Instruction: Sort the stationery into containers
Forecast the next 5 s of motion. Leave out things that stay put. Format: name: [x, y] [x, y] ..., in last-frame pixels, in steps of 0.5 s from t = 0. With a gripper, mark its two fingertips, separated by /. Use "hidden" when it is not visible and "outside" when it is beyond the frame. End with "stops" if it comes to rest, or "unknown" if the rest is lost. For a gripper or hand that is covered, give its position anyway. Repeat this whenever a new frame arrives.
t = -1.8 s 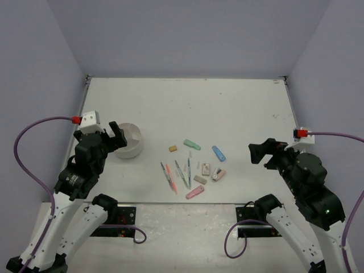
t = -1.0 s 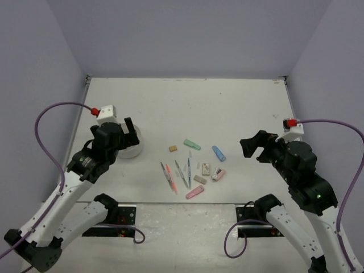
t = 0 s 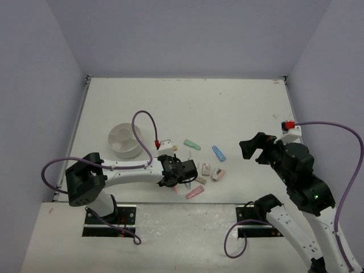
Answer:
purple pen: [167, 176] hidden hidden hidden hidden hidden [153, 152] [143, 155] [142, 155] [144, 155] [160, 158]
clear purple-tinted pen cap: [190, 154] [190, 154] [190, 154] [190, 154] [190, 154] [190, 154] [190, 154] [190, 154] [190, 154] [190, 154] [189, 141]
robot's left gripper: [162, 173]/[170, 171] [164, 174]/[170, 173] [162, 176]/[167, 175] [163, 176]/[167, 175] [160, 176]/[160, 176] [158, 165]/[158, 165] [150, 147]/[150, 147] [142, 154]/[142, 154] [145, 154]/[145, 154] [145, 154]/[145, 154] [153, 154]/[154, 154]
robot's right gripper: [241, 142]/[261, 144] [241, 142]/[261, 144] [240, 143]/[260, 145] [240, 143]/[259, 144] [240, 143]/[259, 143] [212, 142]/[228, 142] [195, 147]/[202, 147] [190, 149]/[195, 149] [190, 152]/[194, 152] [191, 152]/[192, 152] [189, 138]/[190, 138]

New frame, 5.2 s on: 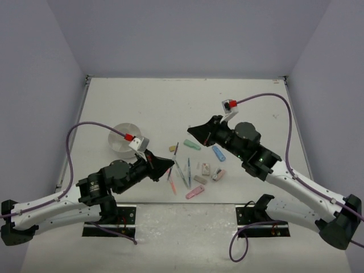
purple pen: [173, 161] [184, 161] [186, 161] [185, 160] [184, 159] [184, 157] [183, 156] [184, 154] [187, 152] stops
robot's left gripper: [173, 161]/[173, 161] [184, 160]/[184, 160] [186, 160]/[186, 160] [185, 159]/[185, 159] [184, 158]/[184, 158] [183, 157]/[183, 157] [184, 154]/[184, 154] [183, 153]/[183, 153] [187, 152]/[187, 152] [187, 144]/[192, 149] [196, 151]/[197, 152]
robot's right gripper: [189, 129]/[190, 129] [193, 129]/[193, 129] [190, 131]/[191, 131] [188, 131]/[189, 131] [189, 132]/[189, 131] [187, 132]/[187, 131] [186, 133]/[186, 132] [186, 134]/[186, 134] [185, 139]/[185, 137] stops

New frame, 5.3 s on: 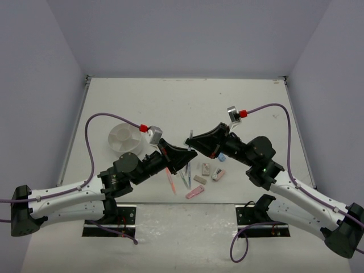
clear purple-tinted pen cap: [191, 135] [189, 135] [191, 136] [194, 138] [195, 138] [196, 140] [195, 142] [196, 141] hidden hidden hidden
robot's left gripper: [196, 152]/[196, 152] [194, 150]/[194, 151] [195, 152]/[195, 152] [197, 156]/[198, 156] [197, 156]/[197, 156] [196, 155]/[196, 155] [195, 156]/[196, 157] [195, 153]/[196, 154] [198, 146]/[199, 146] [200, 142]/[200, 143] [166, 111]/[167, 111]
robot's right gripper: [187, 140]/[187, 139] [185, 143]/[187, 137] [189, 142]/[192, 135] [189, 139]/[191, 133] [190, 137]/[190, 136] [190, 139]/[190, 138] [190, 141]/[190, 141] [191, 139]/[191, 139] [188, 134]/[188, 134] [187, 136]/[197, 129] [208, 130]/[222, 127]

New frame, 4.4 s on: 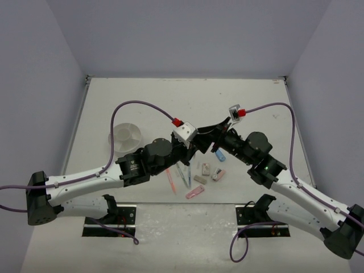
orange pen: [171, 179] [171, 179] [171, 179] [171, 179] [171, 179] [171, 179] [171, 179] [171, 179] [171, 179] hidden [163, 154]
robot's left gripper: [200, 143]/[200, 143] [171, 113]/[171, 113] [113, 115]/[114, 115] [113, 127]/[115, 126] [111, 126]/[128, 114] [155, 148]/[174, 141] [167, 172]/[176, 169] [168, 179]/[173, 177] [171, 179]/[171, 179] [166, 171]/[166, 171] [166, 157]/[166, 157]
robot's right gripper: [187, 137]/[196, 130] [206, 130]/[220, 127] [211, 141]/[225, 138] [209, 144]/[224, 140] [206, 144]/[221, 142] [217, 142]/[235, 144] [220, 144]/[238, 146] [220, 144]/[238, 146] [220, 144]/[238, 146] [212, 149]/[227, 149] [203, 158]/[207, 158]

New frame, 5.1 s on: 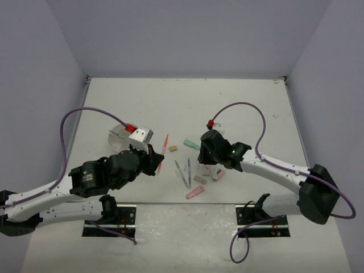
orange pen: [163, 154] [159, 156] [155, 158] [155, 158] [160, 160] [178, 164] [192, 166] [195, 167] stops
clear orange-tinted pen cap: [198, 165] [198, 165] [198, 165] [198, 165] hidden [201, 135] [200, 140] [199, 144] stops
robot's left gripper: [162, 156]/[163, 156] [155, 159]/[155, 159] [155, 159]/[155, 159] [155, 159]/[155, 159] [156, 159]/[156, 159] [178, 168]/[178, 168] [194, 168]/[194, 168] [196, 169]/[196, 169] stops
robot's right gripper: [199, 158]/[203, 158] [195, 159]/[198, 159] [198, 162]/[201, 163] [198, 163]/[200, 164] [197, 162]/[198, 162] [201, 132]/[201, 132] [203, 137]/[204, 137] [199, 142]/[199, 141] stops

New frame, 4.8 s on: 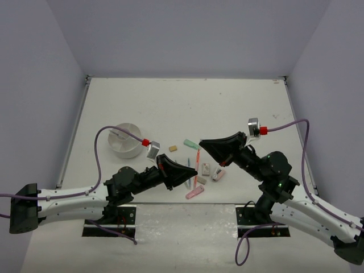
orange pen: [197, 169] [196, 169] [196, 167] [195, 164] [197, 161] [201, 159] [199, 158] [198, 160] [197, 163] stops
robot's left gripper: [197, 171]/[197, 171] [197, 170]/[197, 171] [196, 169]/[196, 169] [194, 166]/[194, 166] [197, 163]/[197, 163] [200, 159]/[202, 162] [207, 162]/[208, 163] [204, 161]/[205, 161] [204, 168]/[204, 168] stops
robot's right gripper: [201, 141]/[201, 141] [200, 142]/[201, 141] [199, 143]/[199, 143] [196, 146]/[197, 146] [195, 151]/[197, 147] [196, 150]/[197, 150] [196, 151]/[197, 150] [194, 158]/[200, 145] [199, 145]/[205, 138] [199, 144]/[200, 143] [199, 143]/[200, 142]

